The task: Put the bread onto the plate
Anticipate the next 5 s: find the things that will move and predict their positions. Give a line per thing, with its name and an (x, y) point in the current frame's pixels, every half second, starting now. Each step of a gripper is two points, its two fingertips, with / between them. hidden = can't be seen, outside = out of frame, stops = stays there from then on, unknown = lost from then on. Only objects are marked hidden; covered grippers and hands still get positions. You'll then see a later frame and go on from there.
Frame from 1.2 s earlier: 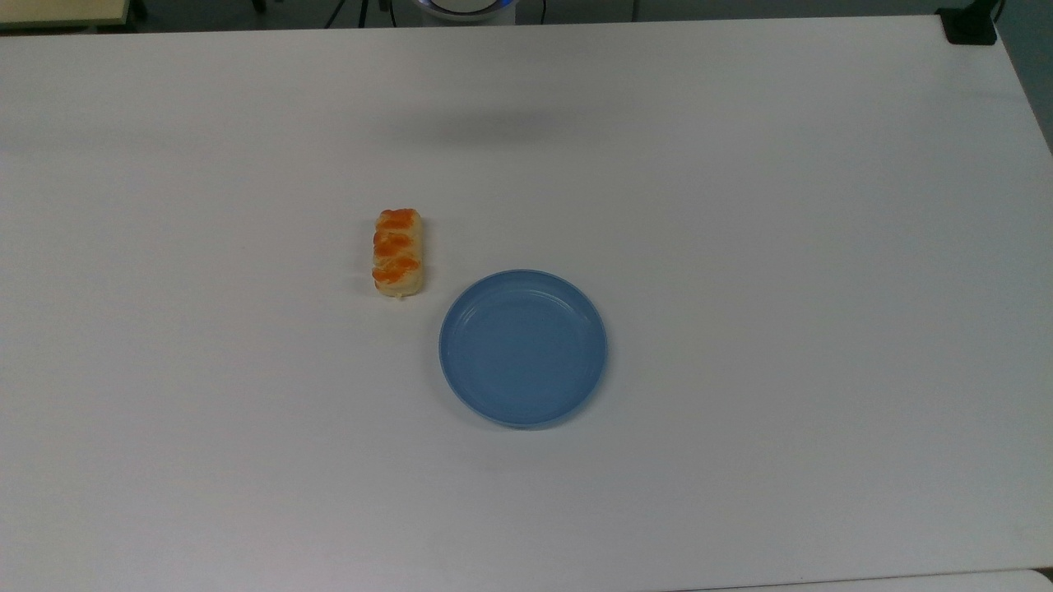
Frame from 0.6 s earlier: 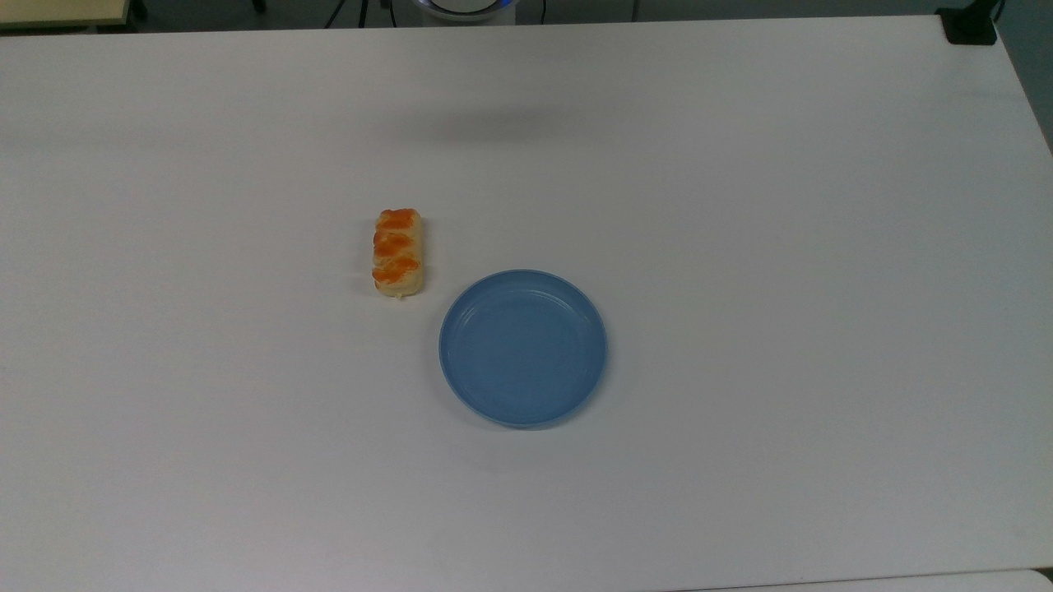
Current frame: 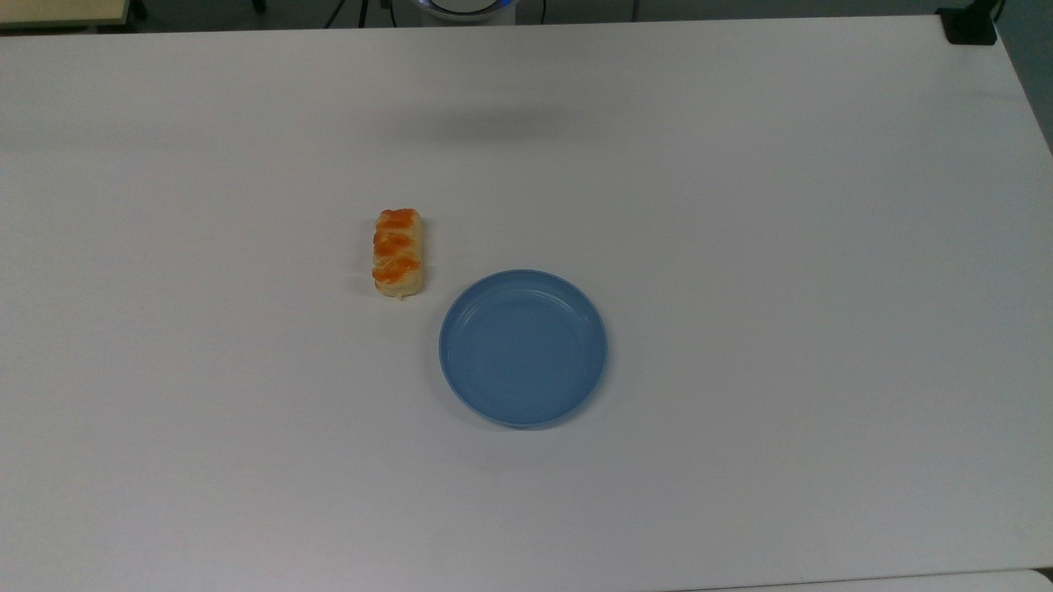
gripper: outside/(386, 7) outside/(386, 7) outside/(386, 7) outside/(386, 7) outside/(386, 7) outside/(388, 7) (298, 1)/(392, 10) (311, 47)/(402, 49) (328, 149)/(410, 150) (351, 218)/(423, 217) (361, 238)/(430, 238)

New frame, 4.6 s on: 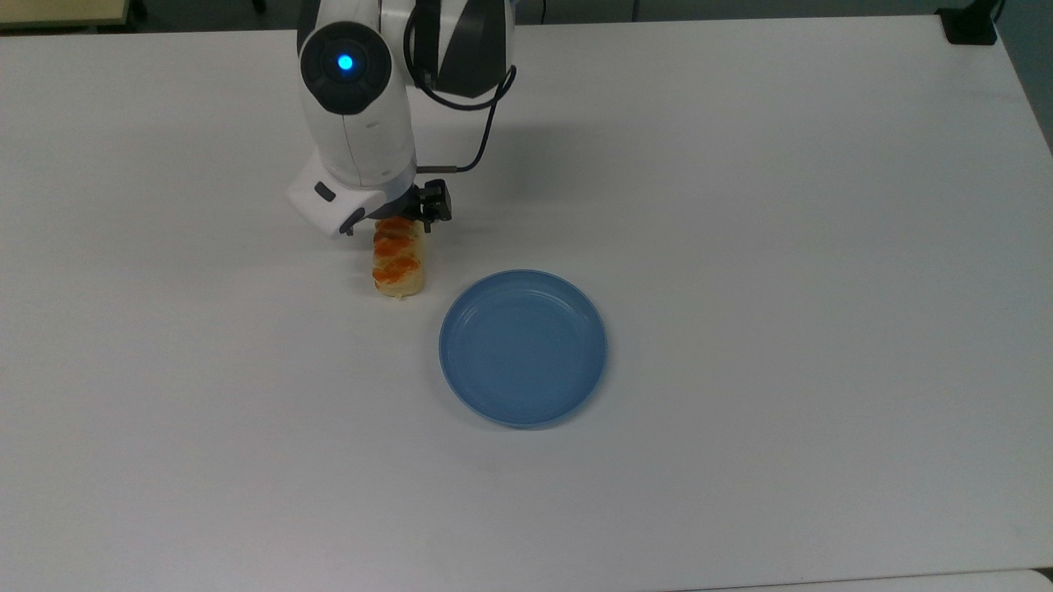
glazed bread roll: (398, 253) (398, 253) (397, 253) (394, 254) (388, 260) (453, 300) (515, 341) (526, 351) stops
gripper: (354, 227)/(424, 225) (365, 239)/(432, 239) (391, 249)/(421, 249) (383, 244)/(404, 245) (380, 256)/(402, 258) (444, 299)/(467, 300) (503, 343)/(525, 343) (499, 343)/(550, 343) (486, 333)/(564, 332) (427, 186)/(515, 192) (356, 50)/(450, 57)

